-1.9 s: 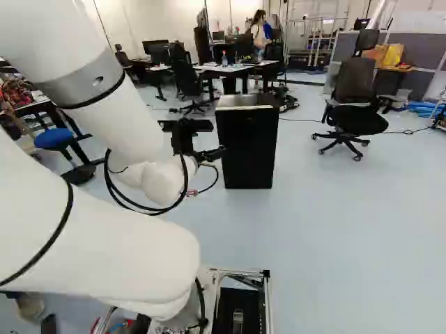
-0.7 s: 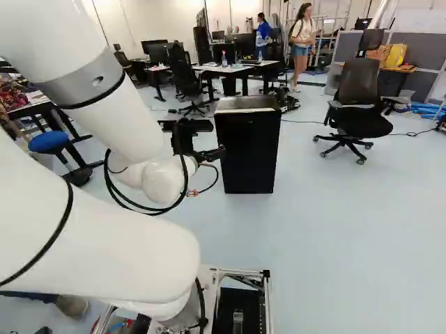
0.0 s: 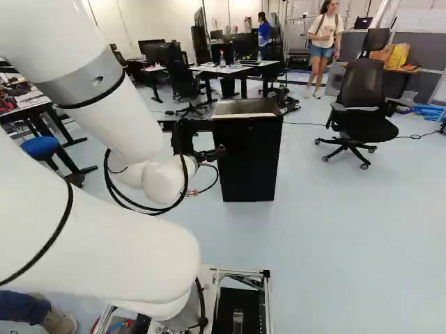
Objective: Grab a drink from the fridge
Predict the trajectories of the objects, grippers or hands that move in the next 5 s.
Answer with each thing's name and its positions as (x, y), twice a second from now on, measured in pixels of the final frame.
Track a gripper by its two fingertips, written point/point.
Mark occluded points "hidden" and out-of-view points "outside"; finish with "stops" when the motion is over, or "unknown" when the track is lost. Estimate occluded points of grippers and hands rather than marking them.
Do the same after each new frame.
black mini fridge door: (247, 159) (247, 162) (247, 165) (247, 166) (247, 167) (247, 170) (248, 172) stops
black gripper with orange fingertips: (186, 143)/(224, 147) (186, 143)/(224, 147) (186, 143)/(224, 147) (186, 143)/(224, 147) (186, 143)/(224, 147) (186, 143)/(224, 147) (186, 143)/(224, 147) (186, 143)/(224, 147) (184, 141)/(221, 146) (181, 138)/(217, 143) (180, 137)/(214, 142)

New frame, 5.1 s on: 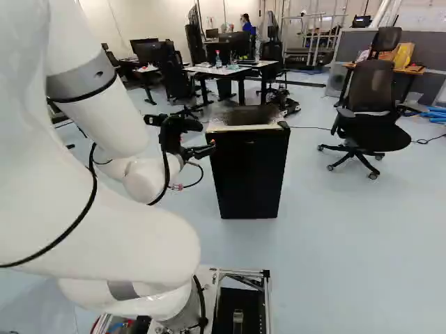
black gripper with orange fingertips: (180, 136)/(213, 141) (182, 141)/(213, 146) (183, 142)/(213, 148) (185, 143)/(212, 149) (188, 144)/(212, 151) (190, 140)/(211, 149) (194, 136)/(213, 148) (199, 135)/(215, 148) (204, 134)/(218, 148) stops

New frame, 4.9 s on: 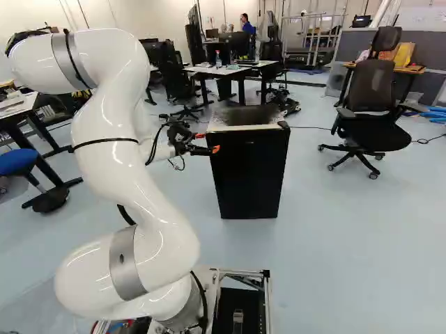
black gripper with orange fingertips: (206, 135)/(220, 147) (207, 135)/(221, 147) (207, 136)/(221, 148) (207, 138)/(221, 151) (204, 140)/(218, 153) (201, 142)/(215, 156) (200, 140)/(213, 154) (202, 137)/(215, 151) (205, 136)/(217, 151) (208, 135)/(220, 151) (211, 137)/(223, 153)

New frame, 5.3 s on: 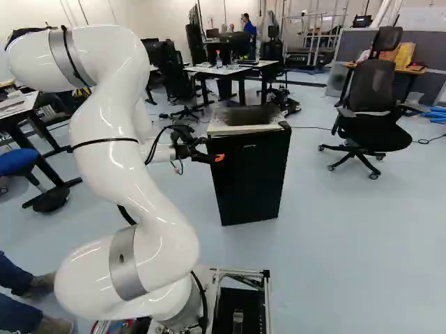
black mini fridge door: (249, 177) (249, 179) (251, 182) (251, 184) (251, 184) (251, 182) (250, 181) (250, 181) (252, 184) (256, 189) (261, 193)
black gripper with orange fingertips: (213, 139)/(224, 156) (214, 143)/(226, 161) (212, 151)/(226, 167) (208, 157)/(224, 171) (204, 156)/(220, 169) (204, 151)/(219, 164) (207, 145)/(221, 160) (213, 146)/(227, 161) (220, 148)/(233, 166) (232, 156)/(242, 177) (244, 164)/(251, 188)

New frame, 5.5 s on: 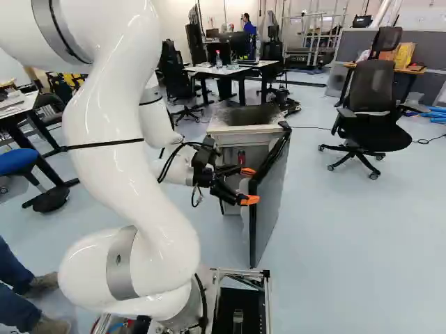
black mini fridge door: (266, 198) (276, 201) (285, 202) (295, 202) (305, 202) (308, 201) stops
black gripper with orange fingertips: (256, 173)/(260, 199) (274, 173)/(271, 201) (291, 173)/(284, 201) (307, 173)/(297, 201) (324, 173)/(310, 202) (325, 173)/(312, 201) (314, 166)/(312, 193) (300, 158)/(311, 184) (279, 157)/(296, 176) (257, 155)/(280, 169) (242, 157)/(267, 166)

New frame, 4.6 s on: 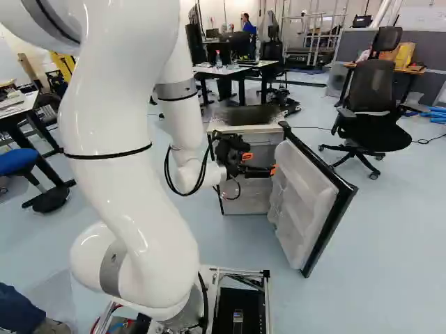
black gripper with orange fingertips: (253, 155)/(277, 168) (239, 157)/(265, 166) (232, 157)/(258, 163) (231, 158)/(255, 163) (231, 160)/(254, 164) (233, 162)/(256, 165) (235, 164)/(257, 167) (235, 165)/(256, 168) (235, 163)/(256, 166) (236, 162)/(254, 165) (239, 163)/(250, 164)

